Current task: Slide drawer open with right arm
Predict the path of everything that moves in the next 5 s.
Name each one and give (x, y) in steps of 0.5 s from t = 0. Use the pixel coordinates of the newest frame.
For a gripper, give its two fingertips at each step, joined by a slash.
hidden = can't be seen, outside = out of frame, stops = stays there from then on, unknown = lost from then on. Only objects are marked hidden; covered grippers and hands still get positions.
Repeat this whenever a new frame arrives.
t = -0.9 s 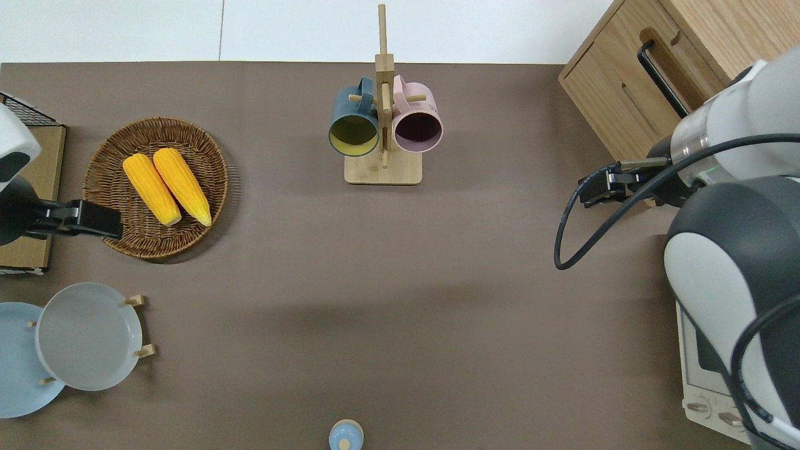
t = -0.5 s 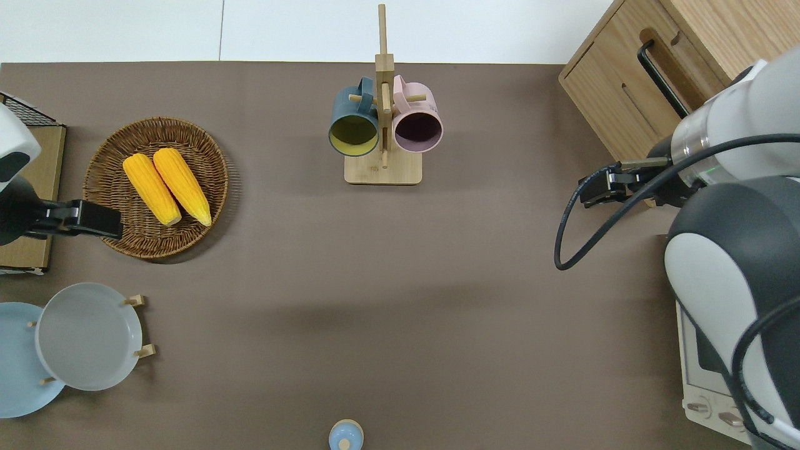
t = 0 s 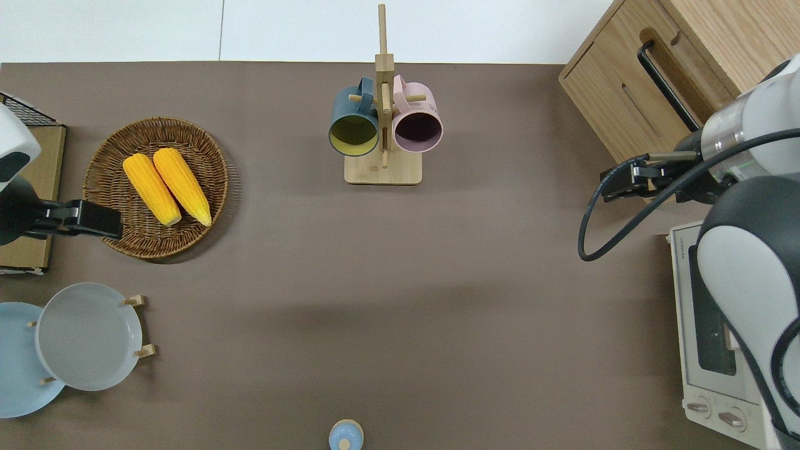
right gripper: (690, 170)/(690, 185) (696, 168)/(696, 183) (694, 166)/(695, 181) (680, 156)/(684, 169) (662, 110)/(668, 121) (642, 92)/(649, 103) (634, 86)/(642, 98) (637, 85)/(644, 95) (662, 73)/(669, 82) (681, 64)/(688, 72) (672, 72)/(679, 81)

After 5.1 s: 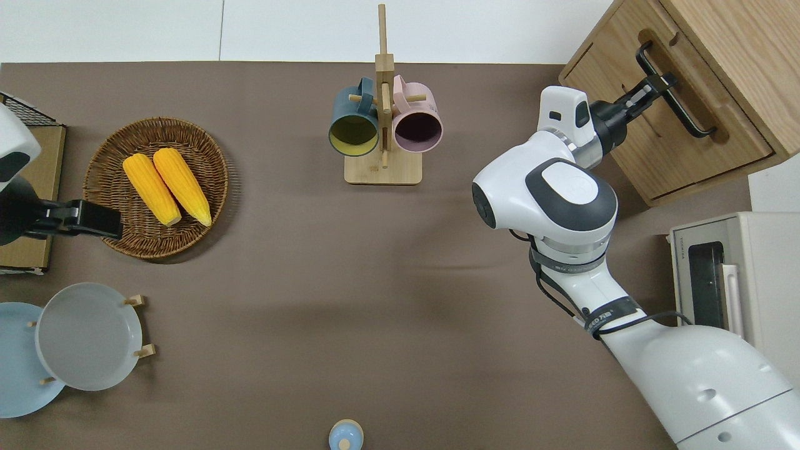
wooden drawer with black handle: (730, 59) (702, 78) (666, 99) (640, 116) (631, 121) (623, 126) stops
small green packet: hidden (685, 116) (646, 140) (614, 159) (604, 166) (595, 173) stops
right gripper: (669, 75)/(675, 84) (631, 97)/(636, 106) (586, 124)/(591, 132) (553, 143)/(558, 152) (543, 150)/(548, 159) (533, 157)/(538, 166) (524, 166)/(530, 176) (510, 193)/(516, 203) (527, 206)/(531, 217) (570, 206)/(573, 219) (614, 206)/(615, 221)

